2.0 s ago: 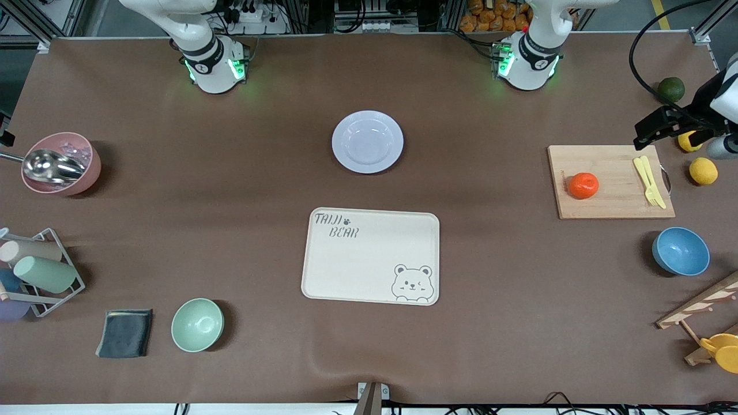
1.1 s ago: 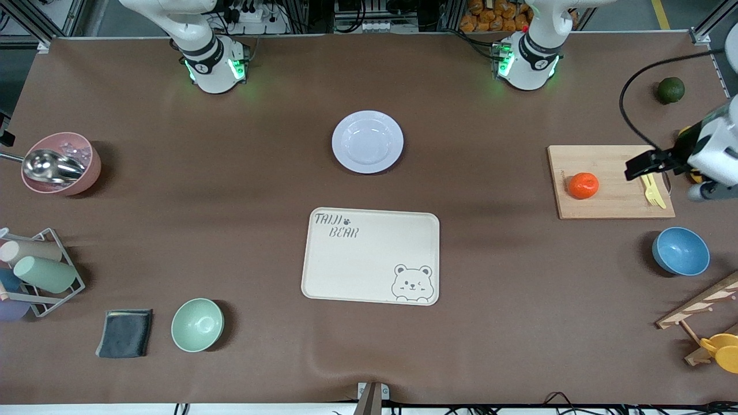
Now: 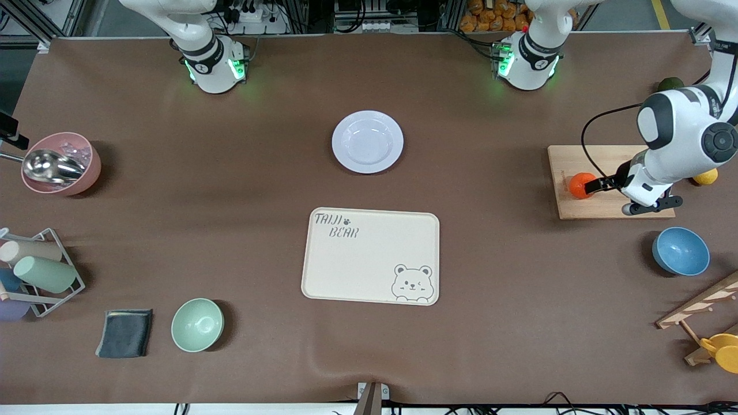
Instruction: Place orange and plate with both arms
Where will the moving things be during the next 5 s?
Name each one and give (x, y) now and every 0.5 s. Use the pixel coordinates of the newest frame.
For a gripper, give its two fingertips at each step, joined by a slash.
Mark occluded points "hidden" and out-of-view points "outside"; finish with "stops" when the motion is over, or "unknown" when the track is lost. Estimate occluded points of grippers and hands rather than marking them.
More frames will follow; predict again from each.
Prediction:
orange: (583, 186) (583, 186) (583, 186) (582, 186) (582, 188) (545, 185) (501, 181) (458, 178) hidden hidden hidden
robot's left gripper: (589, 191)/(619, 185) (580, 193)/(609, 187) (575, 190)/(604, 184) (571, 190)/(598, 185) (573, 191)/(594, 187) (569, 201)/(593, 198) (519, 202)/(544, 201) (443, 176)/(468, 172) (388, 148)/(411, 141) (360, 138)/(381, 131) (361, 144)/(380, 138)
robot's right gripper: outside/(25, 145) outside/(32, 145) outside/(37, 142) (16, 150)/(60, 143) (33, 155)/(73, 147) (51, 159)/(85, 153) (75, 158)/(104, 155) (101, 158)/(125, 157) (120, 158)/(142, 159) (131, 161)/(152, 163) (143, 164)/(164, 166)

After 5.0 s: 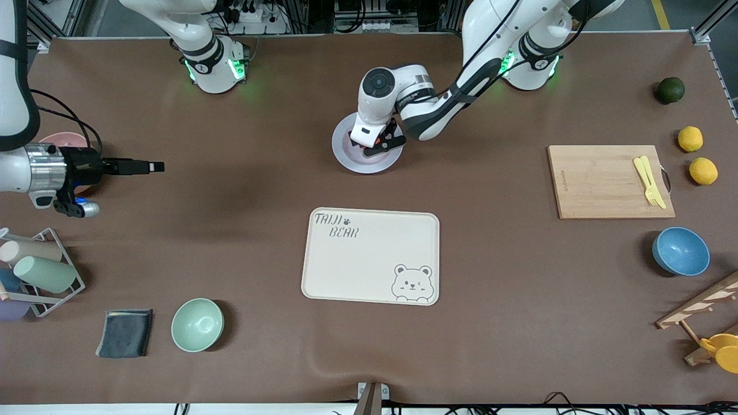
robot's left gripper: (361, 144)/(381, 137) (353, 150)/(378, 141) (354, 158)/(381, 147) (388, 164)/(420, 151) (465, 202)/(502, 189) (500, 212)/(539, 199) (522, 215)/(561, 202) (549, 217)/(592, 208) (585, 215)/(629, 208) (634, 187)/(681, 180) (653, 163)/(702, 158)
robot's right gripper: (142, 164)/(163, 166) (154, 167)/(174, 170) (174, 172)/(192, 176) (207, 174)/(224, 179) (249, 171)/(264, 175) (273, 171)/(284, 168) (301, 164)/(311, 158) (311, 164)/(320, 159) (324, 159)/(333, 153) (327, 157)/(336, 151) (337, 152)/(345, 148)

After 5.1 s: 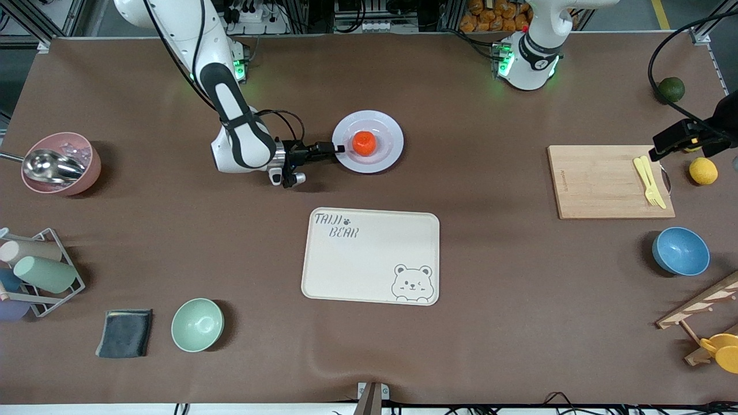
orange: (363, 143) (370, 153) (379, 151) (387, 154) (395, 160) (391, 194) (387, 231) (386, 250) (386, 261) stops
white plate: (368, 142) (370, 141) (370, 142) (377, 147) (385, 152) (381, 184) (378, 220) (378, 239) (377, 251) stops
robot's left gripper: (654, 157)/(703, 152) (651, 148)/(700, 144) (651, 148)/(699, 144) (647, 147)/(696, 144) (651, 149)/(702, 146) (647, 150)/(700, 147) (641, 151)/(693, 149) stops
robot's right gripper: (338, 152)/(345, 148) (342, 151)/(343, 150) (343, 150)/(343, 150) (345, 149)/(346, 149) (353, 158)/(353, 158) (345, 186)/(345, 186) (345, 219)/(345, 219) (344, 243)/(344, 244) (345, 247)/(346, 247) (346, 251)/(349, 251) (334, 249)/(345, 250)

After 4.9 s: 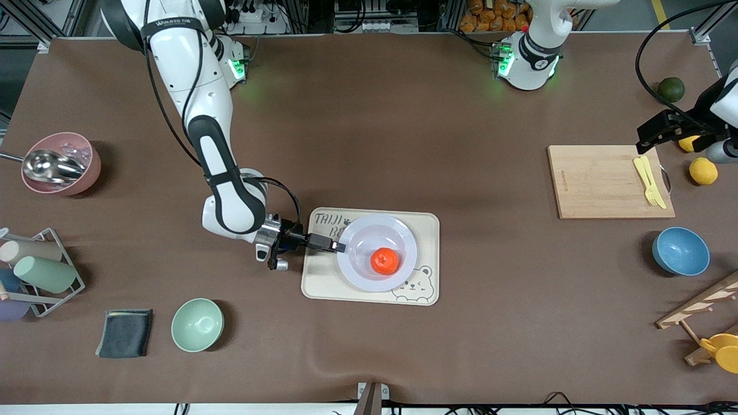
robot's right gripper: (336, 249)/(346, 249) (331, 248)/(345, 251) (306, 248)/(326, 251) (228, 236)/(251, 237) (137, 221)/(165, 217) (95, 203)/(129, 195) (88, 200)/(123, 192) (75, 177)/(121, 165) (23, 159)/(74, 151) stops

